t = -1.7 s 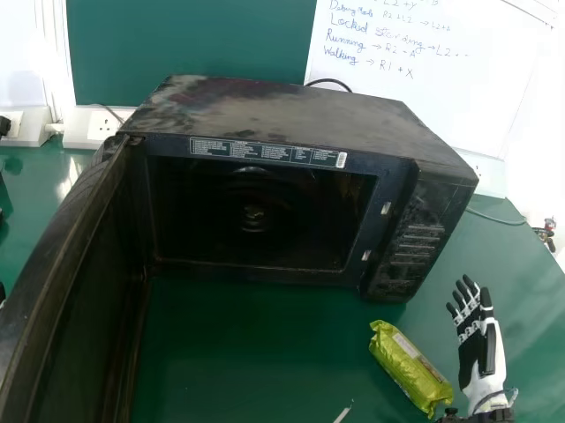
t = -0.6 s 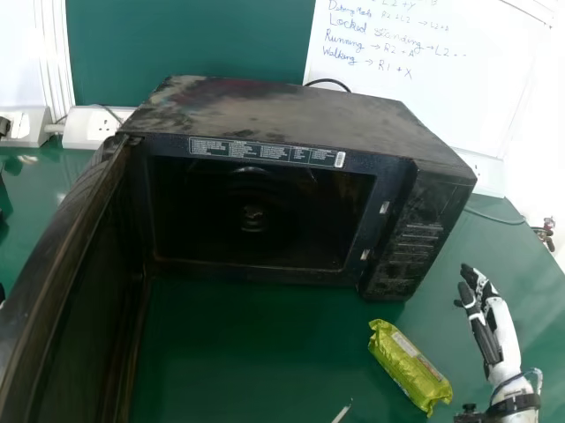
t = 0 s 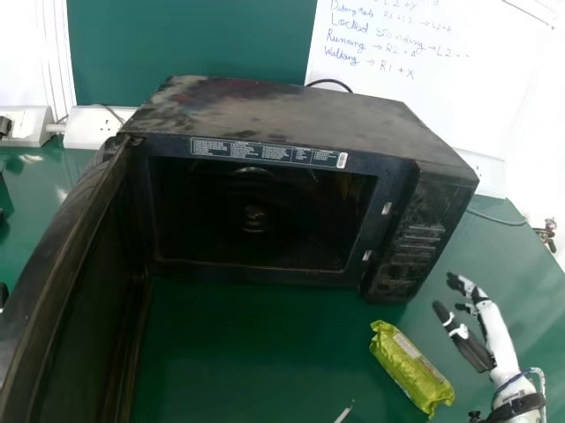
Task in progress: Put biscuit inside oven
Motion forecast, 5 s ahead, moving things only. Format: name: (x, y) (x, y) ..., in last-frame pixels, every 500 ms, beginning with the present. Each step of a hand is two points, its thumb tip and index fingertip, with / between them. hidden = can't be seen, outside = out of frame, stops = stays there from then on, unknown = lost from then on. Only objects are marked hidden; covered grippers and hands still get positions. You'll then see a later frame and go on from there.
left robot hand: (3, 285)/(39, 268) (4, 286)/(40, 268) (4, 287)/(41, 269) (4, 289)/(41, 271) (4, 292)/(41, 273) (5, 295)/(41, 274) (7, 296)/(43, 275) (10, 298)/(45, 276) stops
right robot hand: (435, 302)/(448, 274) (420, 330)/(436, 301) (413, 348)/(431, 319) (416, 356)/(432, 328) (414, 356)/(440, 325) (415, 353)/(445, 321) (411, 356)/(445, 320) (395, 363)/(430, 326) (385, 370)/(418, 331) (385, 374)/(418, 334) (388, 377)/(419, 338)

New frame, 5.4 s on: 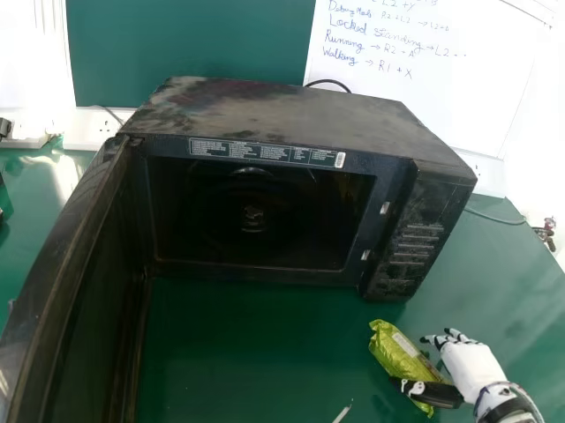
green biscuit packet: (410, 368) (410, 368) (410, 368) (410, 368) (410, 368) (410, 368) (410, 359) stops
left robot hand: (11, 300)/(49, 278) (12, 301)/(49, 278) (15, 302)/(51, 279) (16, 305)/(52, 280) (16, 306)/(52, 281) (16, 308)/(53, 282) (20, 309)/(56, 283) stops
right robot hand: (390, 379)/(420, 340) (385, 376)/(417, 333) (382, 377)/(411, 332) (381, 385)/(410, 338) (380, 387)/(410, 339) (382, 388)/(411, 340) (386, 378)/(417, 335) (387, 371)/(419, 332) (382, 366)/(417, 335) (382, 358)/(411, 335) (385, 351)/(413, 334)

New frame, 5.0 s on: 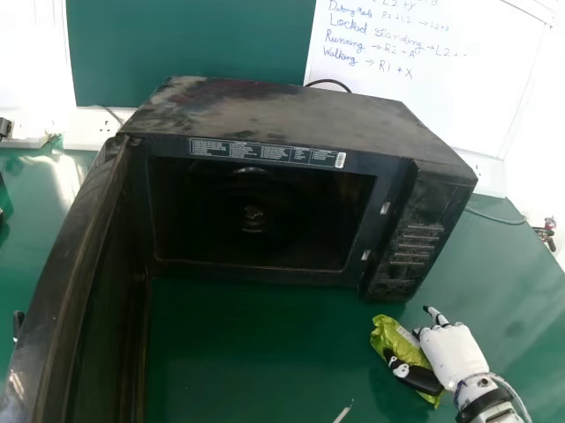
green biscuit packet: (410, 359) (409, 358) (406, 348) (403, 336) (385, 328) (363, 323) (341, 318) (320, 310) (302, 299) (289, 284) (277, 270)
black microwave oven door: (89, 313) (89, 313) (89, 313) (89, 313) (90, 313) (92, 313) (92, 313) (96, 313) (100, 313) stops
right robot hand: (385, 351)/(413, 334) (385, 350)/(413, 333) (382, 339)/(411, 322) (379, 324)/(408, 308) (360, 316)/(390, 299) (335, 312)/(365, 293) (313, 307)/(344, 289) (291, 300)/(322, 280) (273, 289)/(303, 269) (260, 274)/(291, 254) (248, 259)/(278, 240)

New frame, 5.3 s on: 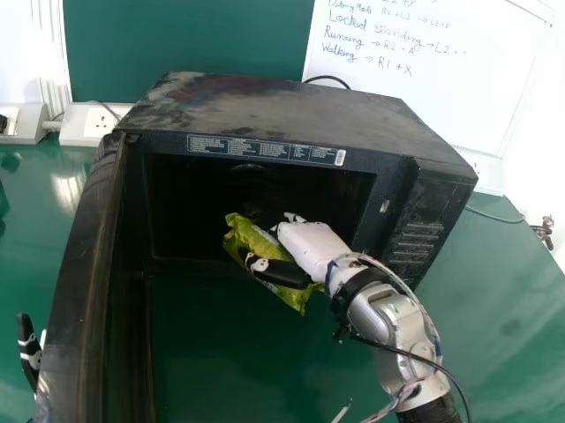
green biscuit packet: (270, 261) (269, 250) (270, 238) (272, 228) (275, 226) (277, 222) (273, 216) (269, 216) (265, 219) (263, 225) (260, 231)
left robot hand: (23, 315)/(67, 281) (12, 318)/(62, 277) (10, 320)/(61, 276) (9, 321)/(60, 277) (7, 321)/(59, 276) (5, 322)/(58, 276) (4, 324)/(58, 278) (3, 326)/(56, 278) stops
right robot hand: (240, 250)/(271, 231) (242, 240)/(272, 221) (245, 227)/(275, 210) (249, 217)/(278, 201) (251, 214)/(279, 198) (253, 211)/(281, 195) (247, 205)/(276, 189) (243, 204)/(272, 189) (239, 208)/(269, 192) (234, 214)/(267, 195) (229, 220)/(266, 198)

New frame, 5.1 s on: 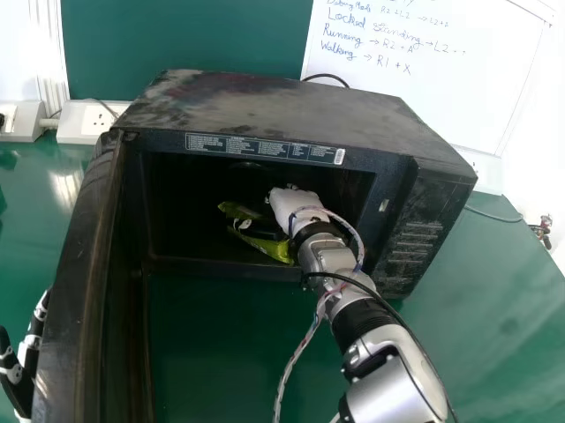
left robot hand: (1, 328)/(56, 281) (3, 326)/(57, 279) (4, 323)/(58, 277) (2, 321)/(56, 274) (4, 321)/(58, 274) (5, 321)/(60, 273) (5, 319)/(61, 272) stops
right robot hand: (228, 221)/(266, 199) (235, 210)/(272, 191) (242, 199)/(279, 183) (252, 209)/(288, 191) (257, 216)/(290, 198) (271, 226)/(299, 209) (291, 249)/(314, 232) (323, 263)/(343, 246) (363, 267)/(376, 254) (408, 260)/(411, 255) (456, 264)/(435, 263)

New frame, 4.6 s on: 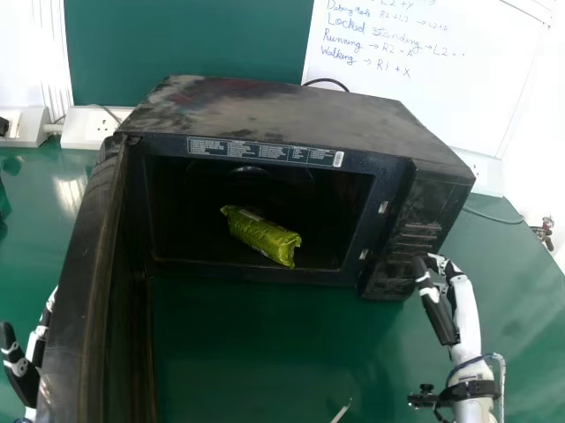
black microwave oven door: (102, 314) (102, 314) (102, 314) (104, 314) (125, 313) (159, 312) (193, 311) (212, 308) (222, 304) (231, 300) (247, 288)
left robot hand: (5, 324)/(64, 274) (4, 323)/(64, 271) (1, 324)/(63, 269) (42, 351)/(68, 268) (74, 372)/(85, 270) (101, 391)/(109, 276) (128, 409)/(133, 282) (146, 414)/(152, 282) (159, 410)/(168, 278) (172, 406)/(184, 274) (185, 397)/(192, 278)
right robot hand: (417, 259)/(418, 256) (465, 265)/(439, 264) (494, 272)/(460, 267) (496, 277)/(461, 272) (497, 278)/(462, 274) (498, 278)/(464, 273) (499, 278)/(465, 273) (498, 279)/(464, 273) stops

